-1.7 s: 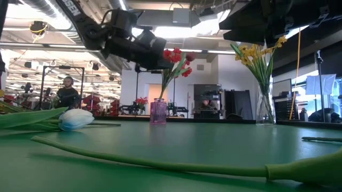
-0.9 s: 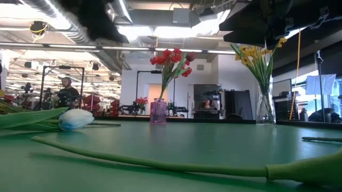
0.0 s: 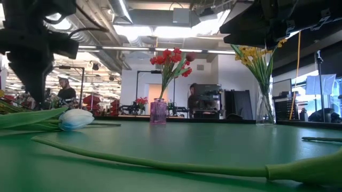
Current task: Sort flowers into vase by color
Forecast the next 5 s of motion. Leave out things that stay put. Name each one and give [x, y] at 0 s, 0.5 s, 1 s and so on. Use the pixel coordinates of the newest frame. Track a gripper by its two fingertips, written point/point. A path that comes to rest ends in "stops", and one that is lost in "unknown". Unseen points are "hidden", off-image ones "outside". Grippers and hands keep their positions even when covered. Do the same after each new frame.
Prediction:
yellow daffodil bunch: [35, 112] [33, 113] [25, 110] [45, 90] [74, 70] [85, 66] [87, 59] [84, 55] [85, 50] [92, 40] [109, 24]
robot's left gripper: [40, 102]/[38, 102] [26, 120]/[24, 120] [28, 122]/[27, 122] [66, 89]/[66, 89] [98, 61]/[98, 61] [106, 57]/[106, 57] [113, 47]/[113, 47] [112, 42]/[112, 42] [112, 42]/[112, 42] [121, 41]/[119, 36] [127, 16]/[127, 11]
robot's right gripper: [220, 31]/[224, 41] [220, 31]/[224, 41] [220, 31]/[224, 41] [210, 39]/[215, 48] [194, 21]/[199, 29] [161, 24]/[166, 15] [149, 48]/[153, 34] [152, 45]/[155, 36] [153, 42]/[154, 41] [160, 54]/[161, 53] [173, 59]/[173, 58]

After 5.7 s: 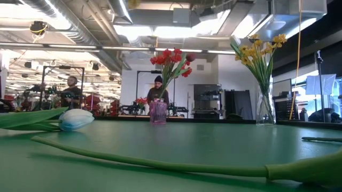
yellow daffodil bunch: [133, 3] hidden hidden hidden [281, 6] [273, 6] [261, 6] [248, 6] [229, 6] [214, 7] [213, 4]

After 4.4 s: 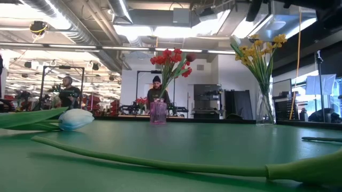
yellow daffodil bunch: [215, 7] [212, 4] [216, 4] [208, 11] [203, 15] [201, 15] [201, 15] [208, 13] [237, 10] [269, 7] [272, 8]
robot's right gripper: outside outside outside outside outside outside outside outside outside outside [269, 5]/[269, 5]

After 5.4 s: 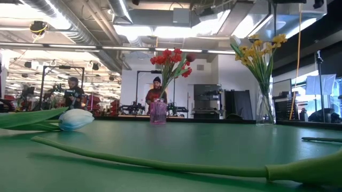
yellow daffodil bunch: [275, 10] [270, 13] [267, 14] [266, 11] [265, 15] [263, 27] [263, 47] [264, 55] [263, 58] stops
robot's left gripper: outside outside outside [179, 2]/outside [180, 6]/outside [180, 7]/outside [180, 7]/outside [180, 8]/outside [179, 10]/[183, 3] [177, 14]/[181, 7] [158, 39]/[161, 33]
robot's right gripper: [274, 0]/[274, 0] [276, 21]/[276, 21] [278, 36]/[278, 36] [272, 29]/[272, 29] [271, 31]/[271, 31] [267, 42]/[268, 42] [267, 64]/[267, 64] [264, 64]/[267, 65] [268, 56]/[274, 59] [275, 47]/[280, 55] [281, 29]/[281, 42]

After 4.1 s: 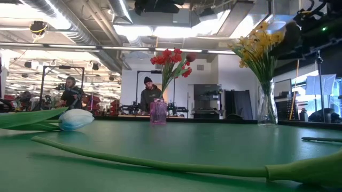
blue and white tulip: [44, 119] [44, 119] [44, 119] [44, 119] [44, 119] [44, 119] [44, 119] [44, 119] [50, 117] [68, 108] [106, 64]
robot's left gripper: [179, 10]/[183, 3] [176, 16]/[180, 9] [151, 42]/[155, 37] [112, 51]/[112, 43] [66, 70]/[66, 63] [11, 105]/[9, 101] outside outside outside [40, 117]/[40, 118] [121, 69]/[121, 69]
robot's right gripper: [268, 54]/[275, 58] [277, 46]/[281, 54] [283, 26]/[282, 40] [293, 1]/[284, 20] outside/[271, 6] outside/[255, 8] outside/[240, 6] [237, 5]/[241, 14] [238, 2]/[240, 13] [237, 6]/[239, 16] [231, 14]/[231, 25]

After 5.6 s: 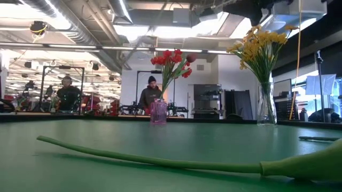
blue and white tulip: [158, 24] [187, 16] [209, 15] [216, 15] [219, 16] [223, 17] [220, 20] [217, 26] [219, 28] [227, 25] [235, 21]
robot's right gripper: outside/[224, 8] outside/[226, 5] outside/[217, 8] outside/[216, 5] outside/[216, 3] outside/[216, 2] outside/[211, 12] [212, 2]/[212, 4] [212, 6]/[212, 6] [225, 12]/[225, 12] [244, 40]/[244, 40]

